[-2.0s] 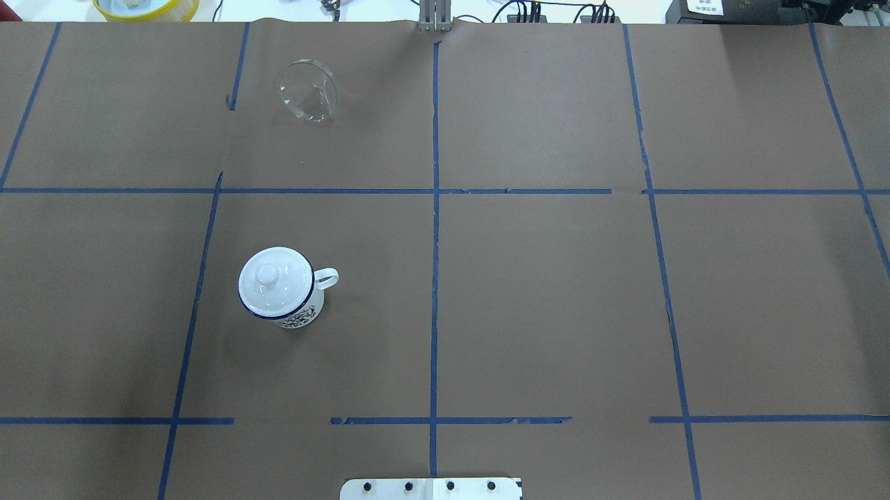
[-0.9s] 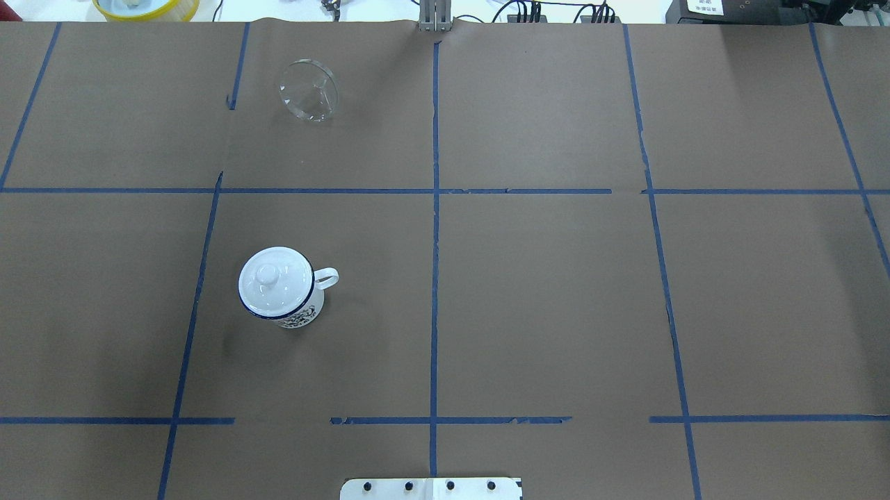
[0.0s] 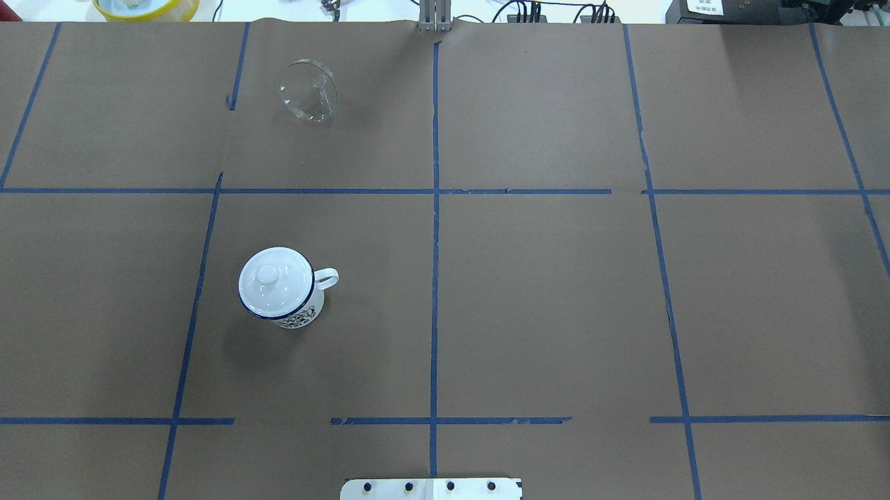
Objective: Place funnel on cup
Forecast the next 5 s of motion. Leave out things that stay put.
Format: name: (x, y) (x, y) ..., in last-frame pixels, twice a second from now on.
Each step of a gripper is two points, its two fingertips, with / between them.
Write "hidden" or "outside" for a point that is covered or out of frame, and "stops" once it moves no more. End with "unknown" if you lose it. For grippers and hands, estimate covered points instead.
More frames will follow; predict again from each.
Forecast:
white round lid with knob: (275, 281) (275, 281) (275, 281) (275, 281) (275, 281) (275, 281) (275, 281) (275, 281) (274, 282) (252, 283) (202, 283)
robot's left gripper: outside (41, 155)/(97, 165) (187, 223)/(245, 220) (241, 261)/(301, 254) (246, 270)/(305, 264) (245, 269)/(303, 264) (247, 271)/(302, 266) (246, 276)/(298, 271) (250, 283)/(283, 280) (248, 279)/(272, 277) (154, 292)/(180, 295)

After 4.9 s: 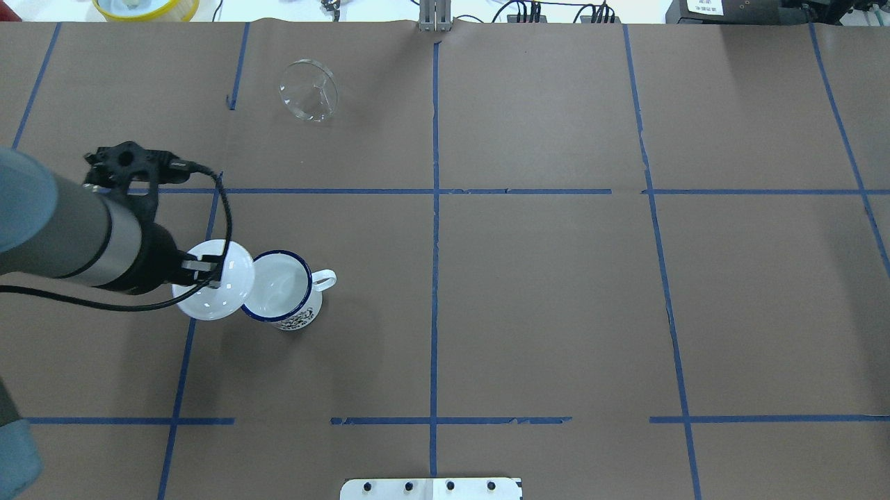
white round lid with knob: (213, 279) (173, 301) (198, 337) (202, 343) stops
robot's left gripper: (183, 281)/(208, 283) (138, 315)/(162, 319) (179, 337)/(200, 339) (183, 343)/(204, 345) (168, 336)/(212, 340) (130, 245)/(189, 239) (200, 160)/(243, 125) (279, 107)/(307, 64) (296, 98)/(321, 57) (303, 93)/(325, 57) (315, 77)/(321, 67)

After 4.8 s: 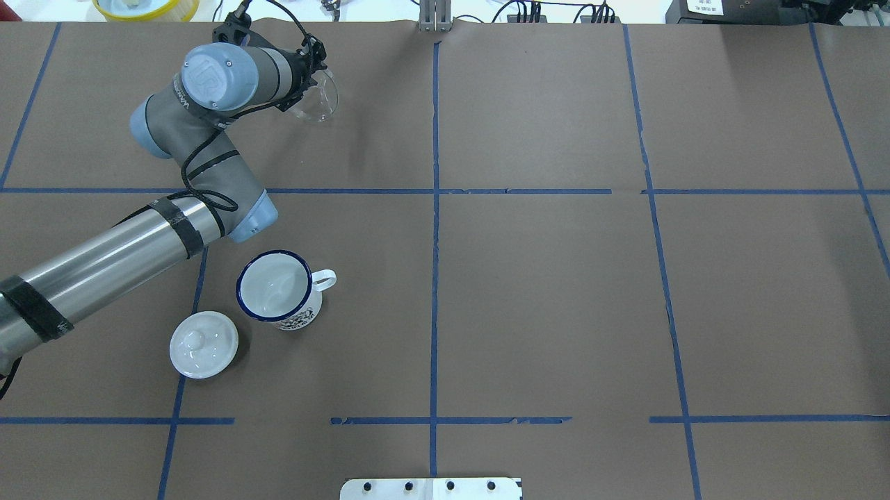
clear glass funnel: (310, 92) (312, 73) (314, 54) (316, 37) (266, 175) (253, 257) (260, 274) (267, 278) (273, 286) stops
robot's left gripper: (309, 86)/(323, 62) (314, 65)/(317, 59) (316, 10)/(317, 8) (323, 13)/(325, 11) (289, 143)/(292, 142) (291, 247)/(294, 246) (293, 252)/(296, 252) (299, 261)/(302, 261) (307, 279)/(310, 279) (304, 280)/(310, 280) (275, 259)/(319, 253)

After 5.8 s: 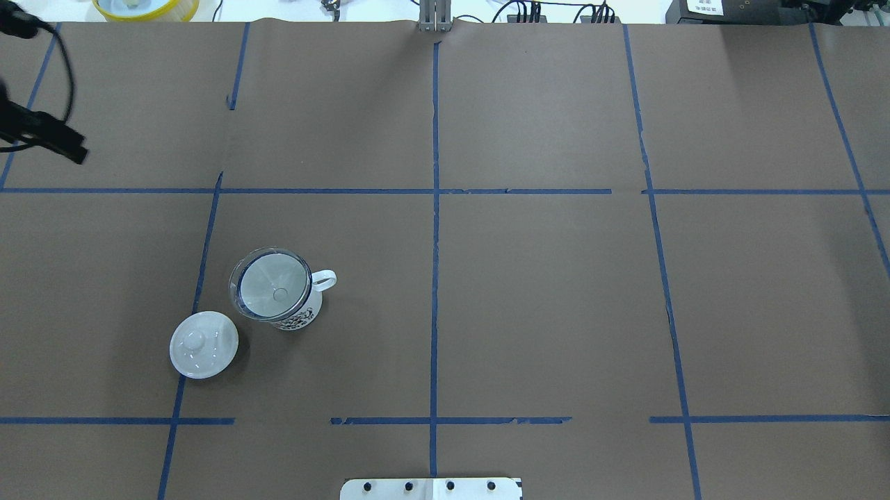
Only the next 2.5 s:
robot's left gripper: (5, 137)/(68, 157) outside outside outside outside outside

